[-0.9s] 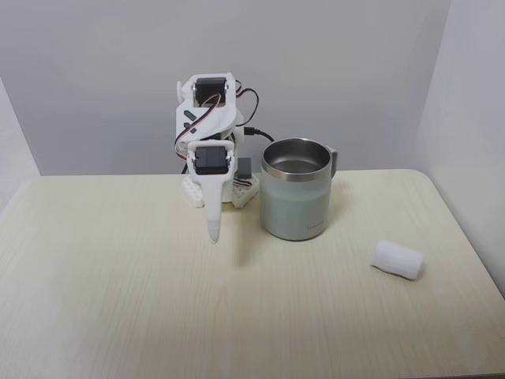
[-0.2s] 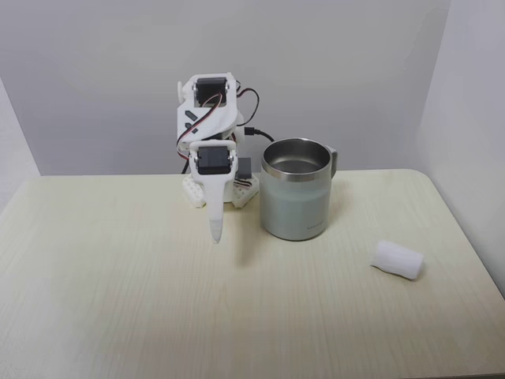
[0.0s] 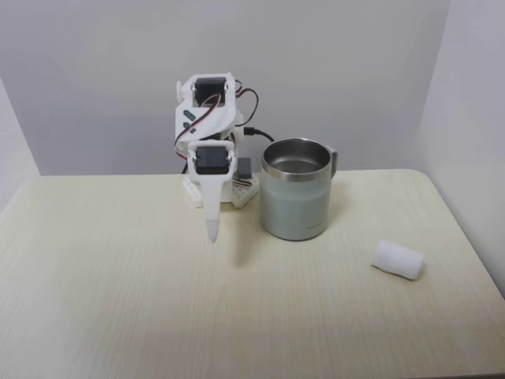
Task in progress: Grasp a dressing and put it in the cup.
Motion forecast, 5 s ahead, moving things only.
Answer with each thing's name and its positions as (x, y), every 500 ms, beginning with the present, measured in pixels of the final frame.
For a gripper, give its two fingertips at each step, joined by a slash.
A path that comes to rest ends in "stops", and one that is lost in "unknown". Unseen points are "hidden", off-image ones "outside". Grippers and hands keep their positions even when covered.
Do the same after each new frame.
white gauze roll: (398, 260) (398, 260) (398, 260) (398, 260) (398, 260) (398, 260) (396, 262) (393, 265) (404, 214) (364, 137) (314, 125)
white robot gripper: (212, 240)/(212, 242) (214, 212)/(216, 211) (271, 183)/(287, 180) (340, 197)/(375, 191) (373, 227)/(405, 214) (389, 252)/(417, 234) (386, 274)/(411, 251) (386, 279)/(402, 260) (398, 227)/(410, 210) (357, 151)/(373, 136) (310, 140)/(327, 126)

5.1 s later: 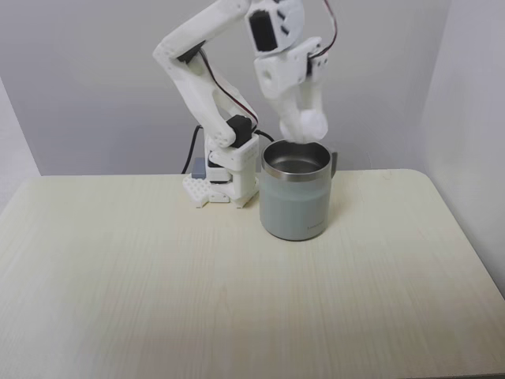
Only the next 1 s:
white gauze roll: (304, 126) (296, 130) (290, 182)

